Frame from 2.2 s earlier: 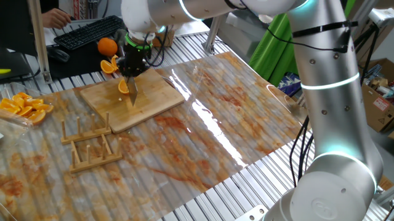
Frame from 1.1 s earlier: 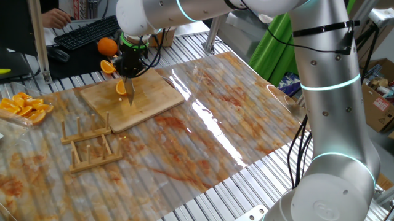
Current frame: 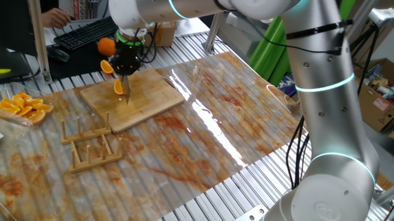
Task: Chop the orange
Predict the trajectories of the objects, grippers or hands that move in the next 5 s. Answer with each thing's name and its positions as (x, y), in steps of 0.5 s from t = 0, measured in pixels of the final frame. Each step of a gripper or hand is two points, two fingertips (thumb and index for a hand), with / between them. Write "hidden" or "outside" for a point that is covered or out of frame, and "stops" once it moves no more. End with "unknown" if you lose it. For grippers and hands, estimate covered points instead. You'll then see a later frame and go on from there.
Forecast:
steel cleaver knife: (126, 85) (124, 86) (123, 88) (120, 91) (118, 92) (117, 92) (116, 93) (116, 92) (116, 92) (118, 95) (118, 95)
orange wedge: (119, 87) (118, 88) (117, 88) (115, 89) (113, 89) stops
gripper: (122, 81)/(122, 81) (121, 81)/(122, 81) (119, 82)/(119, 82) (117, 85)/(117, 85) (117, 84)/(117, 84) (116, 85)/(116, 85) (114, 85)/(114, 85) (113, 86)/(114, 86) (113, 86)/(114, 86) (114, 89)/(115, 89) (115, 89)/(115, 89)

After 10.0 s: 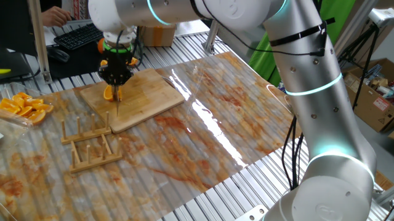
steel cleaver knife: (116, 95) (117, 93) (120, 90) (127, 88) (134, 87) (143, 88) (145, 86) (130, 87) (122, 95) (120, 103) (120, 106)
person's hand: (70, 15)/(71, 20) (70, 15)/(71, 20) (70, 15)/(71, 20) (66, 18)/(69, 17) (72, 15)/(77, 17) (88, 14)/(94, 12) (83, 14)/(89, 16) (76, 17)/(81, 19) stops
gripper: (115, 91)/(115, 91) (116, 90)/(116, 90) (118, 87)/(118, 87) (123, 86)/(124, 86) (130, 85)/(131, 85) (138, 87)/(139, 87) (138, 86)/(138, 86) (126, 87)/(126, 87) (119, 93)/(120, 93) (118, 101)/(118, 101) (117, 103)/(117, 103)

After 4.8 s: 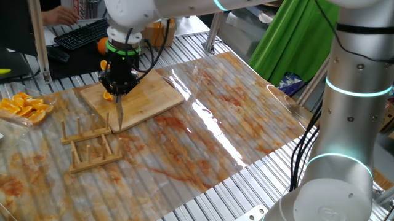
steel cleaver knife: (119, 106) (120, 106) (121, 106) (118, 107) (110, 112) (107, 118) (105, 126) (106, 129) stops
gripper: (117, 102)/(117, 102) (117, 103)/(117, 103) (117, 103)/(117, 103) (115, 103)/(115, 103) (108, 109)/(109, 109) (102, 113)/(103, 113) (103, 122)/(103, 122) (101, 128)/(102, 128) (101, 130)/(102, 130) (100, 132)/(101, 132) (96, 132)/(106, 131)

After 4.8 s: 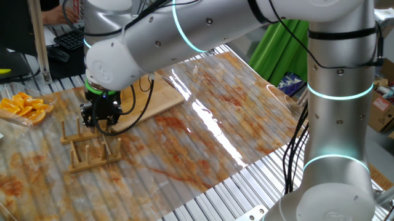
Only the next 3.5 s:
gripper: (97, 132)/(105, 131) (98, 128)/(111, 127) (103, 120)/(115, 120) (107, 111)/(119, 111) (119, 104)/(125, 103) (123, 96)/(128, 95) (127, 93)/(132, 92) (131, 93)/(133, 93)

